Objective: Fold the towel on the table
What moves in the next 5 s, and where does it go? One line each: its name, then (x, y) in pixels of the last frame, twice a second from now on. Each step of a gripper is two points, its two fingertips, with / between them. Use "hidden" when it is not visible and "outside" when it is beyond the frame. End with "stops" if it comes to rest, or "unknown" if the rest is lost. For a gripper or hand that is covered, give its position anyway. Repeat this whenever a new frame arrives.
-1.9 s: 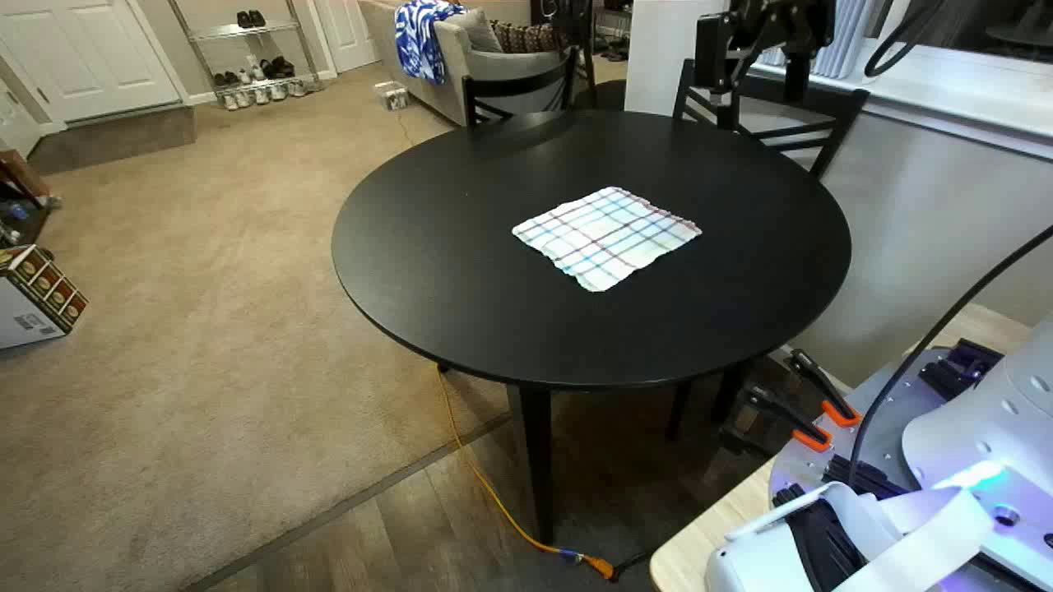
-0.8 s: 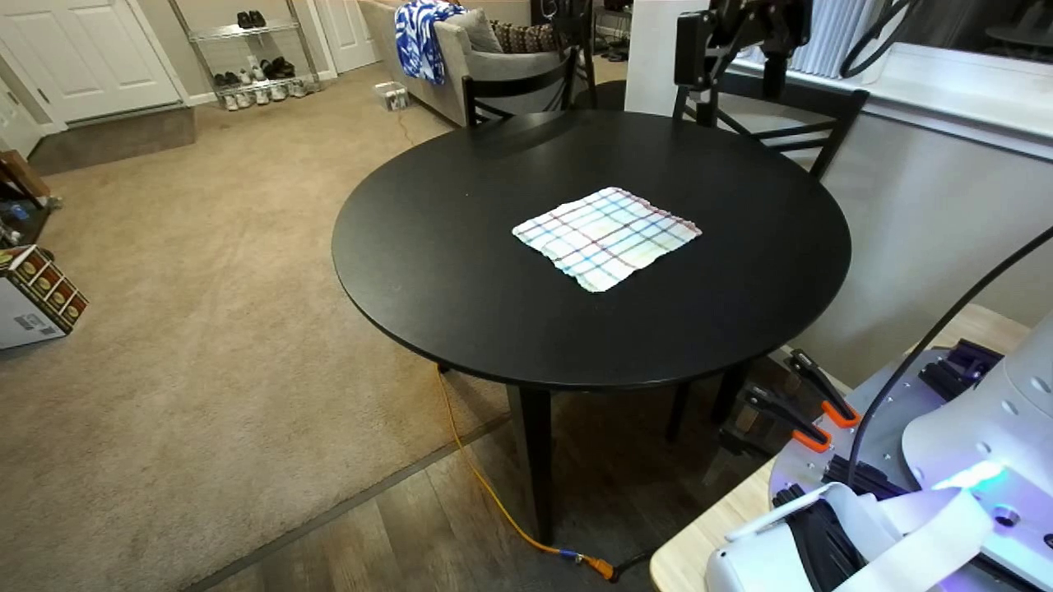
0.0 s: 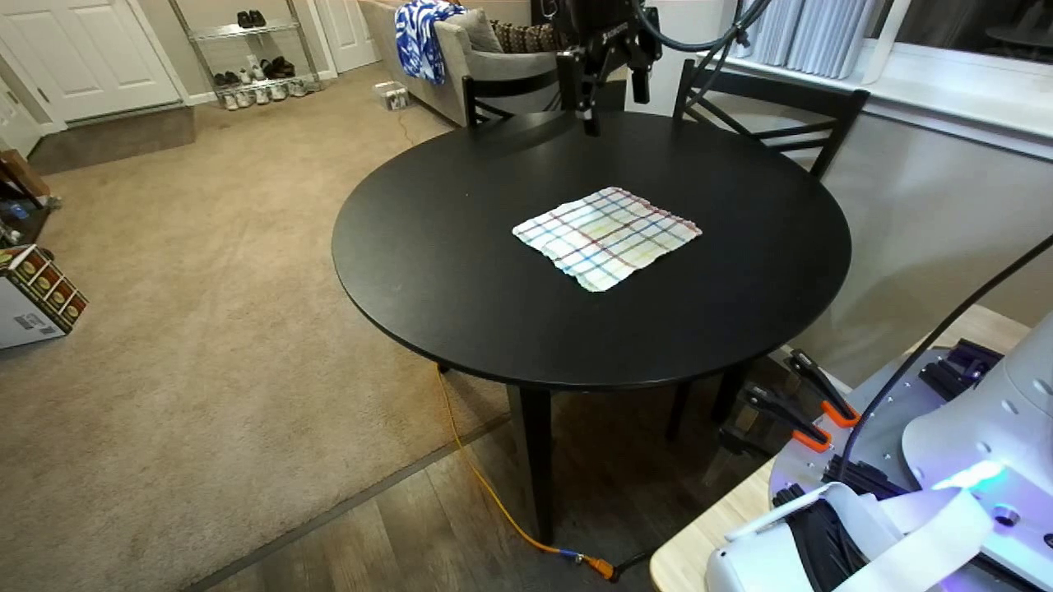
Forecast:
gripper: (640, 103)/(595, 133) (624, 128)/(583, 155) (620, 132)/(579, 157) (604, 148)/(565, 174) (573, 190)/(538, 219) (553, 193)/(524, 224) (558, 203)/(531, 234) (564, 210)/(536, 242) (562, 211)/(534, 243) (561, 212)/(533, 245) (555, 222)/(527, 254)

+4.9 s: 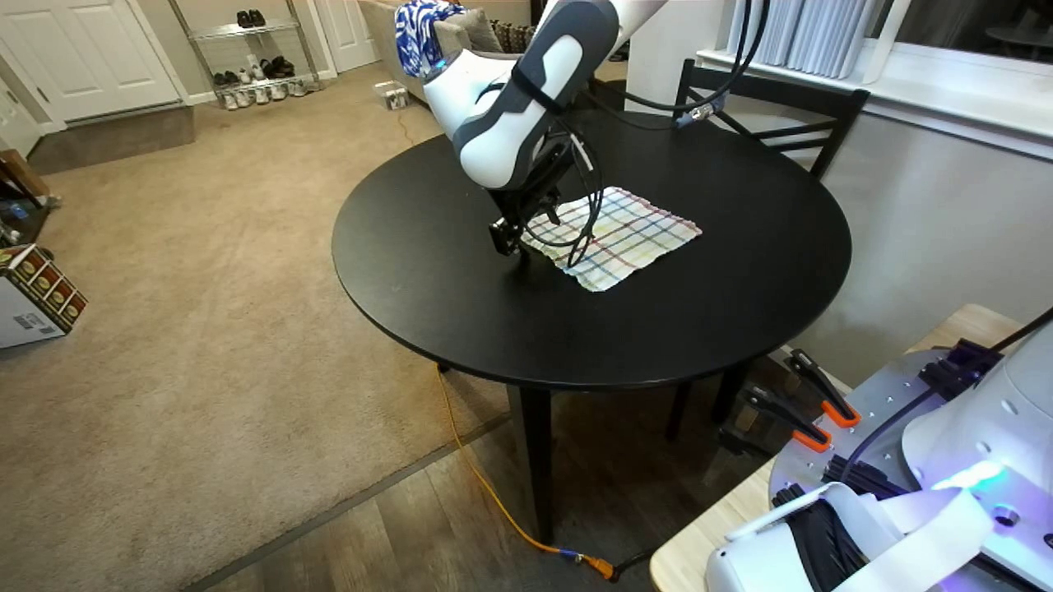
white plaid towel: (605, 237) (607, 236) (609, 235) (610, 235) (612, 235) (614, 235) (615, 235) (616, 234) (619, 229) (625, 226) (629, 224)
gripper: (556, 224)/(528, 256) (556, 216)/(528, 250) (577, 216)/(548, 250) (583, 211)/(555, 245) (584, 209)/(555, 244) (583, 217)/(564, 240) (575, 230)/(571, 235) (572, 231)/(571, 232) (574, 214)/(573, 216) (588, 213)/(587, 214) (596, 213)/(594, 214)

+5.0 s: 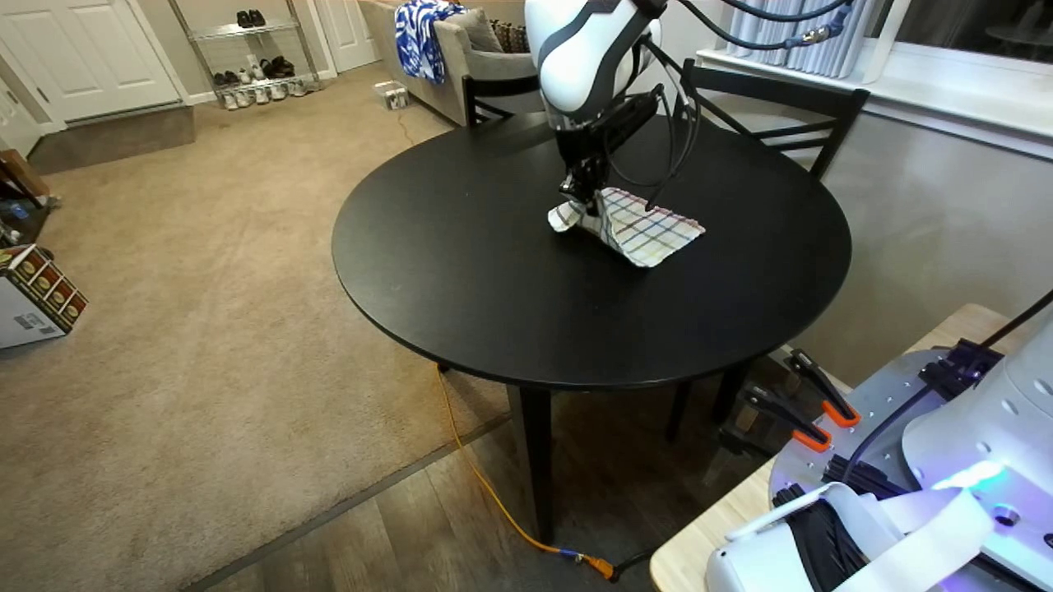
gripper: (596, 213)/(594, 214) (601, 206)/(600, 207) (605, 195)/(604, 197) (615, 192)/(614, 193) (619, 191)/(618, 192) (628, 190)/(627, 191) (631, 205)/(630, 206) (629, 208)/(628, 209) (628, 207)/(627, 208) (635, 205)/(627, 212) (642, 191)/(619, 212)

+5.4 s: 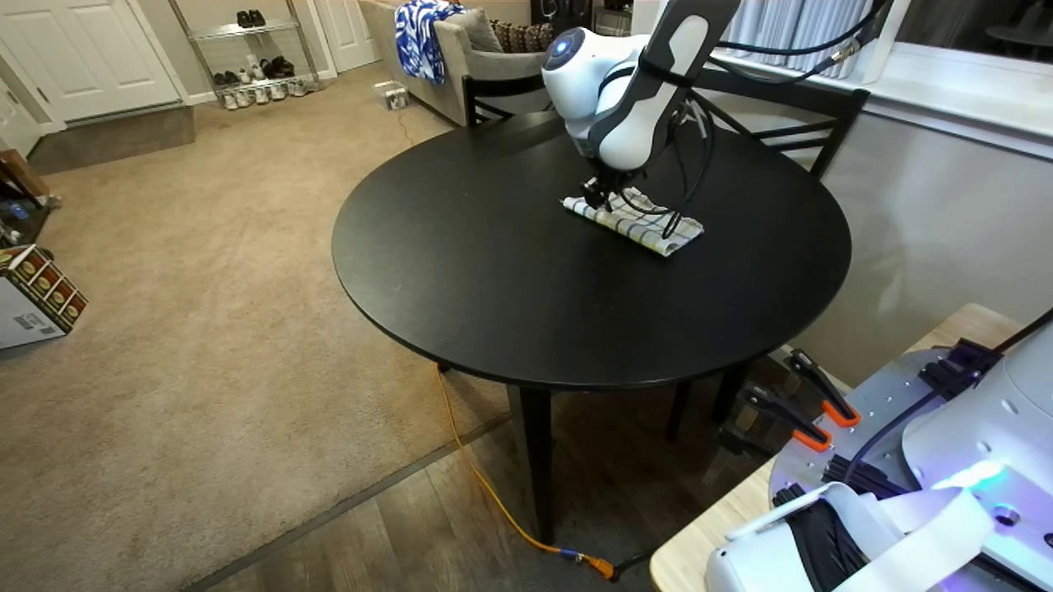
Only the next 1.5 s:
gripper: (641, 177)/(611, 208) (630, 198)/(596, 229) (618, 195)/(582, 225) (623, 172)/(583, 202)

